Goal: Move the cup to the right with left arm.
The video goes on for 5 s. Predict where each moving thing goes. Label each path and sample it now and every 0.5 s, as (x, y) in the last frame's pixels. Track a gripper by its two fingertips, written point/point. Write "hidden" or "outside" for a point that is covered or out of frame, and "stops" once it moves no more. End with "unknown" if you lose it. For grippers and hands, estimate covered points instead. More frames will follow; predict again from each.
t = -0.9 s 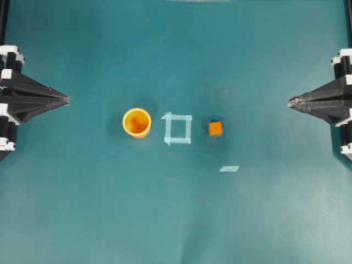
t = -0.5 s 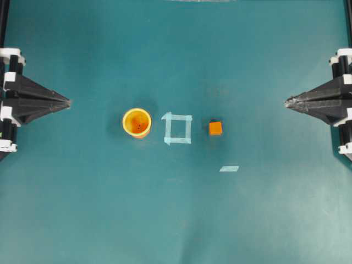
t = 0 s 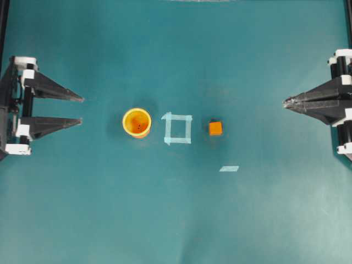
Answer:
orange cup: (137, 123) (137, 123) (137, 123) (137, 123) (137, 123) (139, 122) (143, 124) (144, 125) (146, 123) (157, 122) (193, 121)
robot's left gripper: (82, 96)/(80, 124) (97, 100)/(95, 135) (106, 105)/(104, 139) (115, 108)/(114, 140) (126, 105)/(127, 135) (136, 109)/(136, 139) (145, 111)/(144, 142) (151, 113)/(151, 142) (150, 111)/(150, 138) (162, 111)/(162, 139) (198, 110)/(198, 139)
robot's right gripper: (293, 112)/(292, 97) (293, 112)/(292, 97) (293, 112)/(292, 97) (294, 111)/(293, 96) (299, 109)/(297, 94) (299, 108)/(298, 93) stops

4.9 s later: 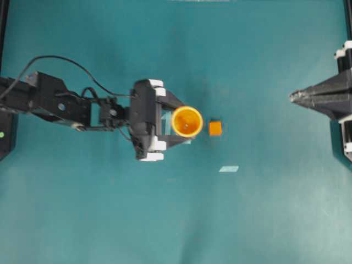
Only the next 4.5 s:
orange cup: (186, 122) (219, 120) (252, 118) (285, 116) (292, 116) (298, 117) stops
robot's left gripper: (192, 110)/(192, 139) (228, 110)/(228, 139) (263, 106)/(264, 134) (291, 104)/(292, 133) (303, 105)/(305, 133) (303, 108)/(305, 136) stops

